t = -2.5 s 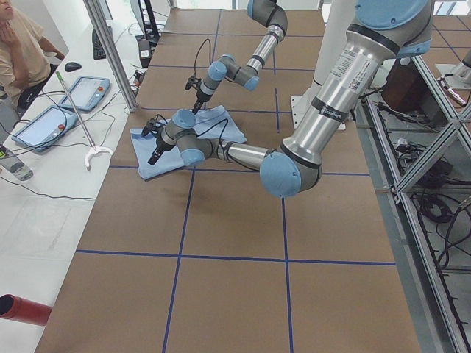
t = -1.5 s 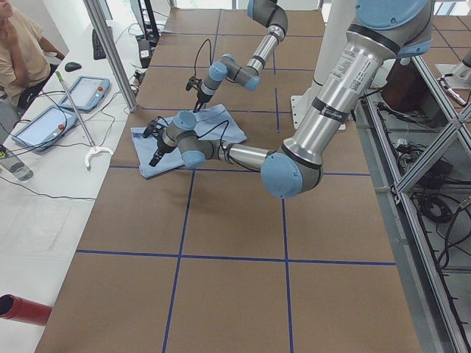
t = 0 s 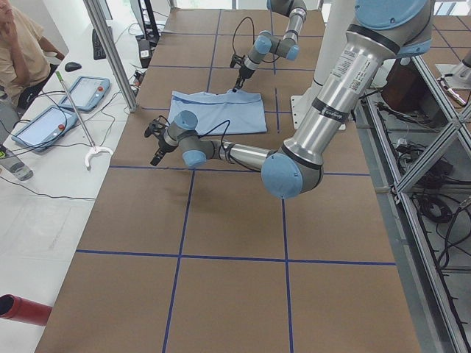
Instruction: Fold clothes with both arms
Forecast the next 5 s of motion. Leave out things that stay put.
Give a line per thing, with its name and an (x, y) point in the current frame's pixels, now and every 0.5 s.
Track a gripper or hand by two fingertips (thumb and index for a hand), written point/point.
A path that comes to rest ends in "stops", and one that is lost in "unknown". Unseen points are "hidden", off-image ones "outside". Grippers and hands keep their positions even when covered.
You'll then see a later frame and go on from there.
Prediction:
robot's right gripper: (234, 92)/(234, 92) (237, 91)/(237, 88) (248, 95)/(247, 86) (262, 100)/(258, 90) (260, 98)/(257, 93) (261, 99)/(258, 94) (263, 99)/(260, 94) (263, 99)/(261, 96) (262, 97)/(262, 97) (259, 93)/(259, 93) (262, 88)/(262, 88)

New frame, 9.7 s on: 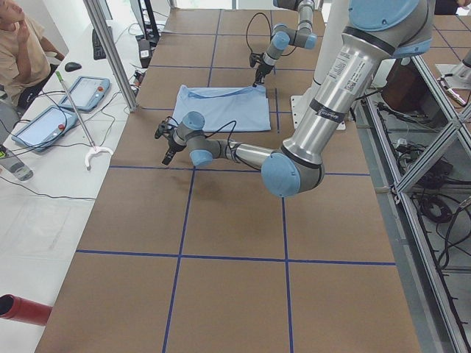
human hand on the left: (21, 24)/(15, 24) (21, 25)/(16, 24) (23, 26)/(18, 25) (29, 31)/(29, 30) (36, 35)/(40, 35) (40, 44)/(47, 47) (43, 54)/(50, 60) outside outside outside outside
robot's left gripper: (164, 163)/(172, 149) (165, 163)/(173, 149) (166, 159)/(173, 145) (186, 145)/(191, 129) (234, 132)/(235, 115) (263, 129)/(259, 114) (270, 130)/(265, 118) stops
robot's right gripper: (254, 87)/(254, 87) (255, 86)/(255, 86) (256, 87)/(256, 81) (253, 82)/(254, 75) (250, 77)/(254, 74) stops

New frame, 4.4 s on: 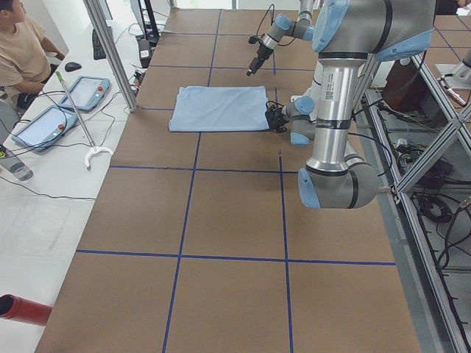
robot's right gripper: (248, 76)/(253, 75) (248, 76)/(253, 75) (248, 77)/(253, 75) (248, 77)/(253, 75) (251, 80)/(257, 79) (256, 87)/(263, 86) (256, 94)/(263, 91) stops

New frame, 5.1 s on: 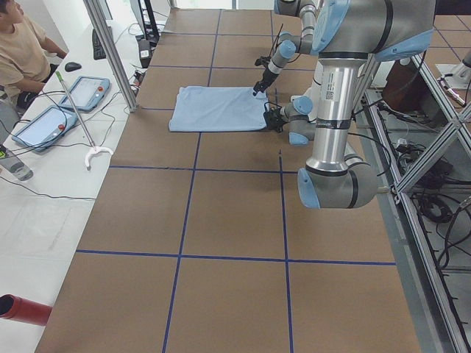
light blue shirt: (221, 109) (221, 109) (221, 109) (221, 109) (220, 108) (222, 108) (226, 109) (231, 109) (230, 111) (228, 113) (226, 113)
human hand on the right: (60, 55)/(67, 56) (60, 55)/(67, 56) (60, 55)/(67, 56) (60, 55)/(67, 56) (60, 55)/(67, 56) (59, 51)/(66, 52) (57, 38)/(64, 41) (54, 26)/(62, 30) (58, 28)/(66, 33) (63, 33)/(70, 38) (63, 33)/(70, 37)
robot's left gripper: (268, 125)/(268, 124) (268, 125)/(268, 124) (268, 125)/(268, 124) (268, 125)/(268, 124) (268, 124)/(268, 123) (270, 112)/(269, 111) (278, 89)/(278, 88) (270, 84)/(270, 83) (246, 94)/(245, 93) (234, 106)/(234, 105) (218, 114)/(218, 113)
robot's right gripper: (254, 96)/(262, 92) (254, 96)/(261, 93) (254, 96)/(261, 93) (254, 97)/(258, 96) (255, 96)/(255, 96) (255, 91)/(255, 91) (263, 74)/(264, 74) (264, 71)/(265, 71) (250, 80)/(251, 80) (230, 91)/(230, 91) (218, 97)/(218, 97)

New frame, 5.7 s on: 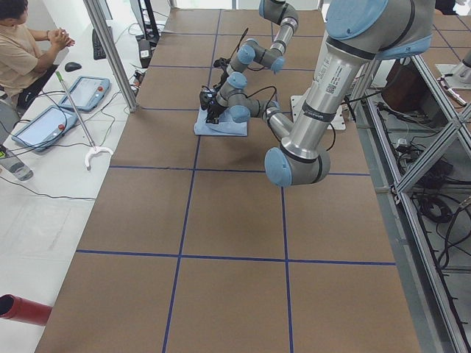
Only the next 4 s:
human hand on the left: (60, 33)/(67, 33) (61, 34)/(68, 35) (61, 36)/(68, 38) (52, 59)/(60, 60) (50, 66)/(58, 66) stops
human hand on the right: (60, 29)/(66, 34) (60, 31)/(66, 35) (57, 31)/(63, 35) (24, 20)/(21, 20) (15, 17)/(8, 16) stops
robot's left gripper: (207, 123)/(206, 122) (207, 122)/(206, 121) (211, 121)/(211, 109) (213, 122)/(213, 106) (213, 122)/(213, 106) (213, 122)/(213, 106) (213, 122)/(213, 106) (214, 123)/(214, 107) (212, 130)/(212, 116)
robot's right gripper: (215, 97)/(216, 97) (212, 96)/(214, 95) (212, 96)/(217, 91) (225, 101)/(229, 92) (226, 106)/(228, 95) (214, 105)/(217, 93) (192, 91)/(196, 79) (187, 88)/(191, 78) (190, 87)/(193, 76)

